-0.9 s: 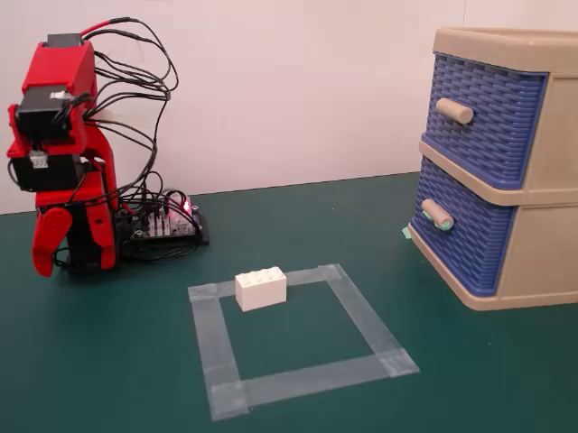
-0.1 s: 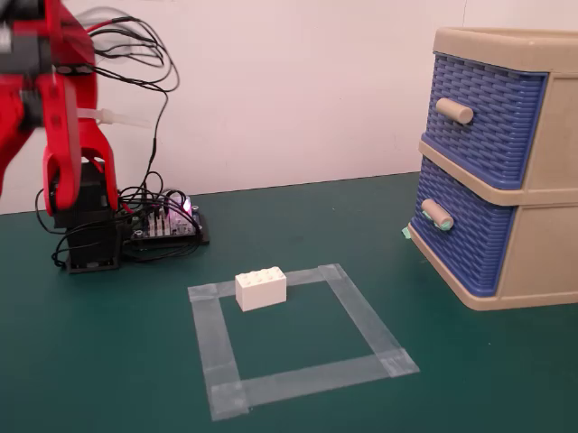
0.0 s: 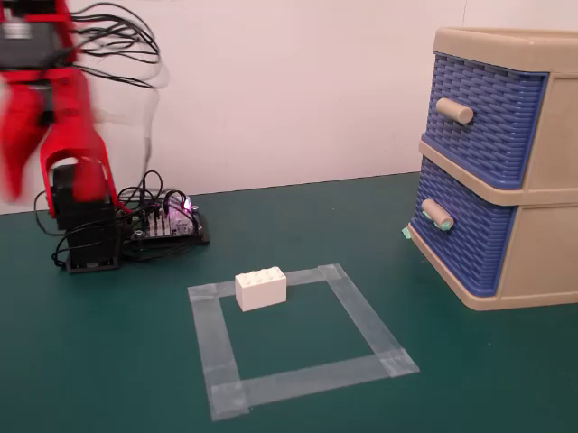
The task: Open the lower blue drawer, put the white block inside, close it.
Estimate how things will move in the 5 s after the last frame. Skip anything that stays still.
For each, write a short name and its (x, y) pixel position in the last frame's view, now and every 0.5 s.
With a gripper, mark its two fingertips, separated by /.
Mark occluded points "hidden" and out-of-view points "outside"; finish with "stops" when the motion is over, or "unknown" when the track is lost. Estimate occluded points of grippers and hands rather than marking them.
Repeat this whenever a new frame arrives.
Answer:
white block: (261, 289) (261, 289) (261, 289) (261, 289) (261, 289) (261, 289) (261, 289) (261, 289) (261, 289) (259, 287) (337, 221)
blue drawer with green-taped handle: (502, 217) (502, 217) (502, 217) (502, 217) (503, 217) (434, 225) stops
red robot gripper: (13, 198)/(88, 199) (334, 232)/(366, 191) (391, 243)/(402, 194) (429, 248)/(437, 203) (438, 230)/(446, 203) (364, 235)/(374, 211) (220, 207)/(259, 174) (242, 245)/(269, 278) (256, 270)/(275, 296) (256, 285)/(263, 304) (327, 224)/(349, 225)

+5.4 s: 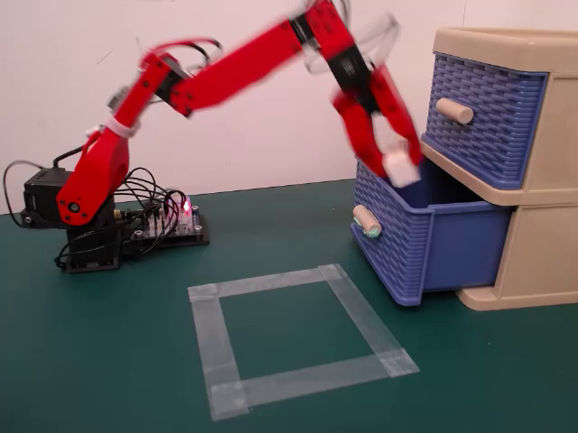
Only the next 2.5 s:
blue drawer with green-taped handle: (434, 225) (446, 224) (457, 223) (502, 217) stops
red robot gripper: (385, 176)/(417, 162) (376, 201)/(414, 184) (368, 226)/(411, 206) (409, 244)/(451, 214) (170, 84)/(237, 27) (23, 279)/(93, 277)

